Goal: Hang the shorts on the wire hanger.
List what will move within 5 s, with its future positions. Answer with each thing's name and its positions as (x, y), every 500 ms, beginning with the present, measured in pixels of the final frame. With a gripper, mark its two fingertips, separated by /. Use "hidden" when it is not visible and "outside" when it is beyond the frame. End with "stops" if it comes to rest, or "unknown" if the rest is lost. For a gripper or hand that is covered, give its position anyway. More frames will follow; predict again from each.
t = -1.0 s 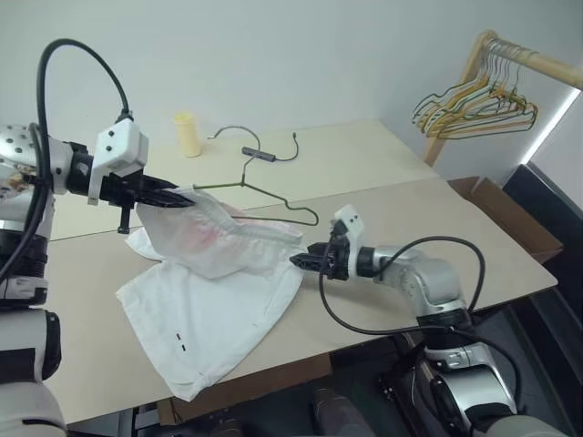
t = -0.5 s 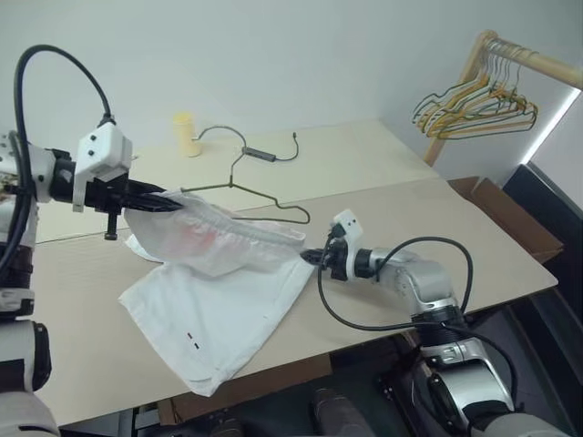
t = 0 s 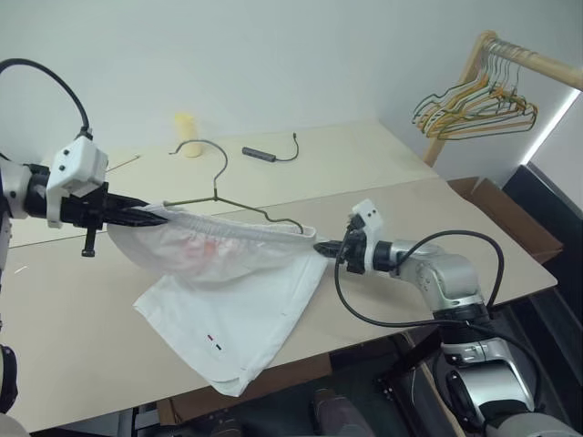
white shorts: (224, 287) (237, 274) (251, 259) (251, 259) (253, 262) (255, 265) (257, 268) (275, 257) (321, 242) (415, 215) (457, 208)
green wire hanger: (215, 205) (224, 202) (237, 196) (242, 196) (244, 201) (247, 201) (248, 197) (284, 181) (370, 170) (496, 154) (557, 145)
left gripper: (169, 220)/(155, 206) (180, 216)/(167, 202) (193, 208)/(181, 195) (198, 207)/(185, 195) (201, 212)/(188, 200) (204, 212)/(190, 200) (205, 209)/(191, 197) (218, 207)/(205, 165) (240, 182)/(220, 137) (266, 190)/(247, 148) (269, 195)/(253, 151)
right gripper: (313, 247)/(315, 244) (309, 226)/(311, 220) (304, 206)/(307, 197) (301, 220)/(305, 200) (299, 228)/(303, 202) (298, 227)/(303, 204) (296, 225)/(305, 207) (323, 219)/(331, 207) (388, 217)/(391, 210) (492, 195)/(495, 188) (542, 162)/(545, 156)

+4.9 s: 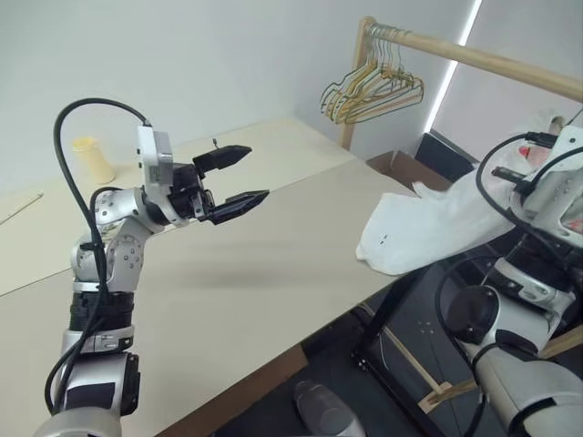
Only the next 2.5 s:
white shorts: (457, 208) (457, 206) (456, 207) (460, 214) (464, 214) (473, 216)
green wire hanger: (556, 146) (562, 143) (562, 141) (553, 150) (553, 152) (560, 163)
left gripper: (270, 192)/(252, 149) (267, 204)/(254, 157) (267, 208)/(253, 163) (266, 208)/(252, 161) (263, 203)/(248, 157) (234, 214)/(212, 174)
right gripper: (541, 164)/(544, 157) (546, 157)/(549, 151) (549, 153)/(553, 147) (543, 161)/(567, 153) (525, 144)/(563, 142) (444, 94)/(473, 75)

